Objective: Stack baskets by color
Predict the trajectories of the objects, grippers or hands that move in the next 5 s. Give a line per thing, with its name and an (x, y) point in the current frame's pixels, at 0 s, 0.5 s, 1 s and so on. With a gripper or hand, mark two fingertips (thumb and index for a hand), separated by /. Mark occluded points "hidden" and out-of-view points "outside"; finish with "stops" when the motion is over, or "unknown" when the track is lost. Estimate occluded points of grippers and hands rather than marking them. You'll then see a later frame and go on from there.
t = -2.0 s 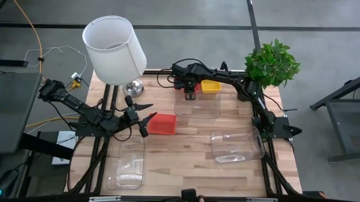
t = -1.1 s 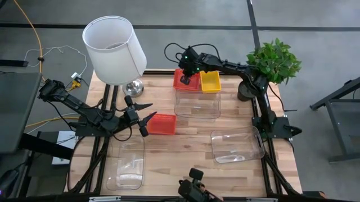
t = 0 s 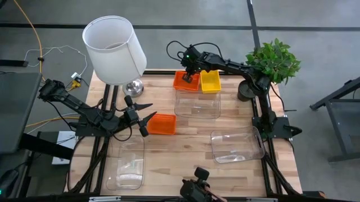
red basket: (161, 124) (161, 124) (161, 124) (161, 124) (161, 124) (161, 124) (161, 124) (161, 124) (161, 124) (164, 121) (177, 103)
robot's left gripper: (153, 104)/(157, 111) (153, 104)/(157, 111) (153, 105)/(157, 112) (154, 106)/(157, 113) (163, 110)/(166, 117) (164, 118)/(164, 125) (163, 113)/(163, 119) (163, 112)/(163, 117) (162, 112)/(162, 118) (158, 116)/(158, 116) (171, 93)/(171, 93)
robot's right gripper: (187, 69)/(187, 69) (192, 76)/(192, 76) (193, 89)/(193, 89) (200, 106)/(200, 106) (200, 114)/(200, 114) stops

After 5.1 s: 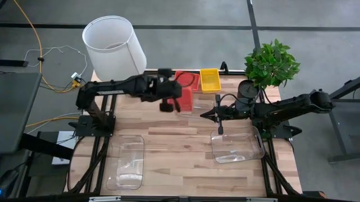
red basket: (186, 81) (186, 81) (186, 81) (185, 81) (182, 83) (182, 85) stops
red basket: (179, 100) (187, 77) (188, 77) (185, 79) (182, 81) (182, 84) stops
operator's hand: outside (164, 198)/(163, 189) (164, 189)/(164, 176) (160, 188)/(160, 177) (157, 190)/(156, 179) (158, 194)/(157, 184) (159, 193)/(158, 183) (160, 194)/(160, 181) (164, 196)/(163, 183) (167, 198)/(165, 187) (165, 200)/(163, 190)
robot's left gripper: (174, 86)/(174, 86) (186, 66)/(186, 66) (187, 65)/(187, 65) (185, 69)/(185, 69) (178, 72)/(178, 72) (180, 75)/(180, 75) (181, 76)/(181, 76) (181, 73)/(181, 76) (187, 70)/(188, 75) (188, 71)/(189, 73) (185, 72)/(185, 72)

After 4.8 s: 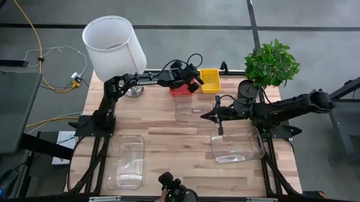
robot's left gripper: (189, 72)/(189, 73) (185, 72)/(185, 72) (185, 68)/(185, 68) (180, 83)/(180, 83) (162, 112)/(162, 112) (155, 131)/(154, 136) (153, 135)/(151, 145) (133, 139)/(133, 148) (134, 134)/(133, 142) (133, 132)/(132, 141) (139, 132)/(138, 137)

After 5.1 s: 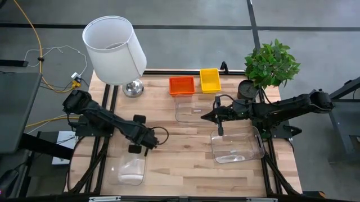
clear plastic bin: (128, 159) (149, 140) (161, 130) (172, 124) (190, 114) (200, 108) (199, 108) (201, 109) (201, 111) (201, 110) (202, 108)
robot's left gripper: (140, 131)/(139, 135) (147, 113)/(147, 113) (149, 111)/(149, 111) (152, 100)/(152, 100) (171, 86)/(171, 86) (180, 91)/(180, 91) (175, 97)/(175, 97) (178, 99)/(178, 99) (177, 100)/(177, 100) (178, 100)/(180, 101) (177, 97)/(183, 101)
robot's right gripper: (201, 118)/(201, 118) (201, 118)/(201, 118) (201, 118)/(201, 118) (207, 122)/(207, 122) (222, 118)/(222, 118) stops

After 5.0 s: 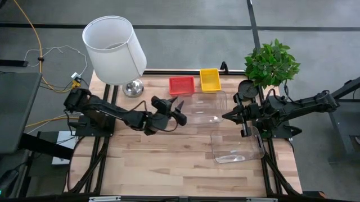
robot's left gripper: (177, 97)/(183, 101) (169, 114)/(171, 117) (167, 115)/(167, 115) (164, 122)/(164, 122) stops
robot's right gripper: (223, 116)/(223, 116) (214, 111)/(214, 111) (206, 104)/(206, 104) (203, 95)/(203, 95) (200, 93)/(202, 87) (201, 93)/(202, 84) (201, 92)/(201, 92) (203, 94)/(203, 94) (202, 92)/(202, 92) (199, 96)/(199, 96) (198, 99)/(198, 99)

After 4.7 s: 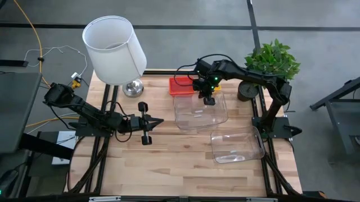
clear plastic bin: (201, 111) (198, 112) (196, 113) (195, 114) stops
clear plastic bin: (237, 145) (237, 145) (237, 145) (237, 145) (237, 145) (237, 145) (237, 145) (237, 145) (237, 145) (235, 148) (232, 151)
robot's right gripper: (199, 98)/(199, 98) (197, 97)/(197, 97) (195, 98)/(195, 98) (194, 102)/(194, 99) (199, 104)/(199, 101) (209, 117)/(209, 113) (230, 131)/(231, 128) (231, 131)/(231, 127) (231, 133)/(231, 129) (231, 133)/(231, 132) (231, 138)/(231, 138)

